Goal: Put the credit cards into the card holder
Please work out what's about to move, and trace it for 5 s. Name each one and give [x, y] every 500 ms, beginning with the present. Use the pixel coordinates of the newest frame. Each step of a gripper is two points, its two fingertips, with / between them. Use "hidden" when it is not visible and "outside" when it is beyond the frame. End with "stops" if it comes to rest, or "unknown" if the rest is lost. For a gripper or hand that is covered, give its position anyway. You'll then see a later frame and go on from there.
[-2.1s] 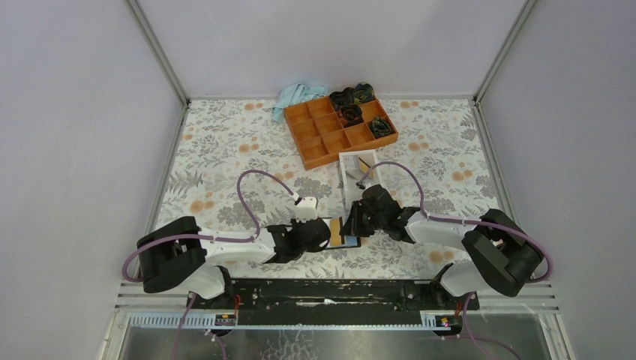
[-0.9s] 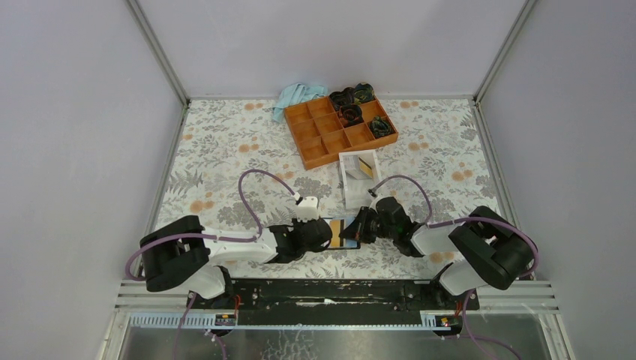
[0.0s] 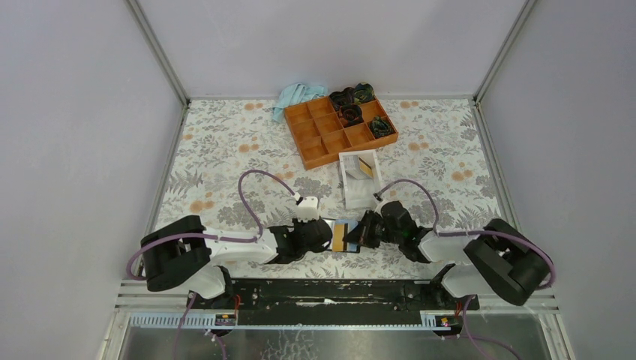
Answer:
gold card with black stripe: [341, 237] [356, 234] [363, 234] [362, 233] [360, 232] [353, 232] [341, 231] [334, 228] stops
robot's left gripper: [318, 236]/[318, 236] [318, 236]/[318, 236] [320, 236]/[320, 236] [320, 236]/[320, 236] [320, 236]/[320, 236] [320, 236]/[320, 236] [320, 236]/[320, 236] [319, 237]/[319, 237] [304, 238]/[304, 238] [316, 237]/[316, 237] [320, 239]/[320, 239]
robot's right gripper: [344, 238]/[344, 238] [360, 235]/[360, 235] [368, 235]/[368, 235] [365, 235]/[365, 235] [362, 235]/[362, 235] [356, 234]/[356, 234] [343, 232]/[343, 232] [337, 230]/[337, 230] stops

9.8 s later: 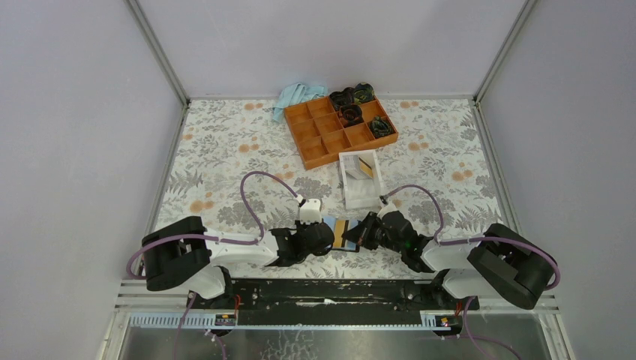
gold card with black stripe: [341, 234] [341, 233] [341, 234] [339, 235] [336, 234] [332, 233] [330, 233] stops
robot's left gripper: [322, 239]/[322, 239] [322, 239]/[322, 239] [322, 239]/[322, 239] [319, 239]/[319, 239] [318, 239]/[318, 239] [319, 239]/[319, 239] [318, 238]/[318, 238] [307, 239]/[312, 238] [303, 238]/[307, 238] stops
robot's right gripper: [343, 234]/[343, 234] [342, 234]/[342, 234] [343, 236]/[343, 236] [341, 236]/[341, 236] [338, 235]/[338, 235] [335, 234]/[335, 234] [333, 235]/[333, 235] [332, 235]/[332, 235] [332, 235]/[332, 235] [328, 233]/[332, 235] [326, 233]/[331, 234]

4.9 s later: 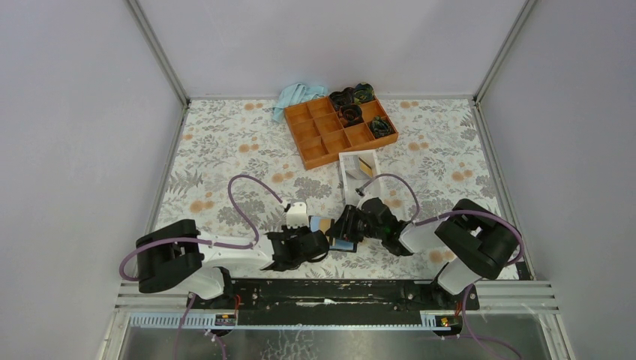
robot's right gripper: [326, 233]/[331, 234] [321, 230]/[327, 231] [319, 230]/[325, 231] [315, 225]/[321, 227] [315, 226]/[322, 227] [315, 227]/[325, 227] [321, 230]/[332, 229] stops

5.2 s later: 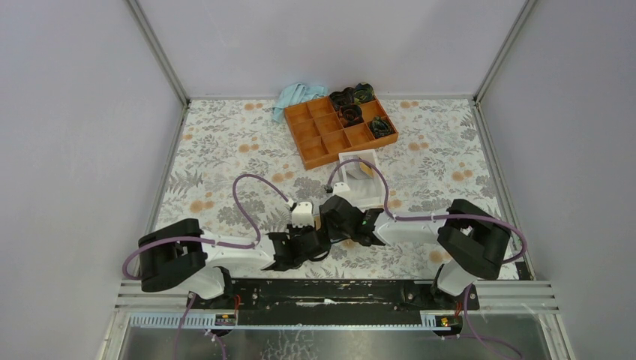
robot's left gripper: [313, 238]/[313, 238] [312, 239]/[312, 239] [312, 239]/[312, 239] [304, 238]/[310, 238] [300, 232]/[314, 232] [303, 226]/[317, 226] stops
robot's right gripper: [321, 231]/[332, 228] [323, 231]/[334, 228] [325, 231]/[337, 229] [333, 216]/[344, 213] [342, 169]/[360, 166] [354, 157]/[370, 156] [355, 157]/[365, 157] [356, 158]/[360, 158] stops

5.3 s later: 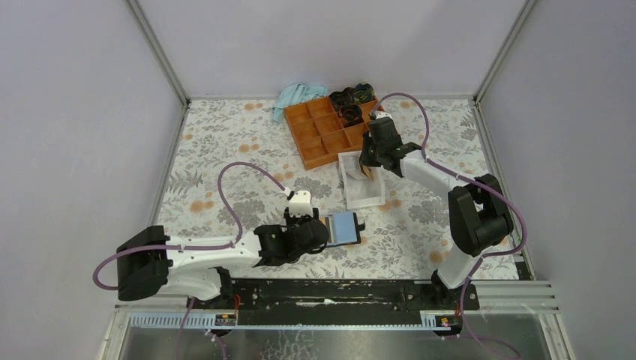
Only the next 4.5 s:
gold credit card: [367, 171] [367, 171] [368, 170] [370, 170] [367, 163] [356, 164] [352, 166] [349, 167] stops
robot's left gripper: [306, 225]/[318, 226] [307, 225]/[318, 226] [308, 226]/[319, 226] [312, 221]/[324, 222] [316, 209]/[329, 208] [317, 197]/[330, 195] [321, 189]/[331, 188] [329, 181]/[334, 180] [338, 172]/[340, 171] [342, 169]/[343, 169]
robot's right gripper: [361, 159]/[362, 159] [367, 161]/[368, 161] [375, 163]/[375, 163] [378, 162]/[378, 162] [374, 148]/[374, 148] [366, 157]/[366, 157] [365, 161]/[365, 161] [363, 165]/[363, 165] stops

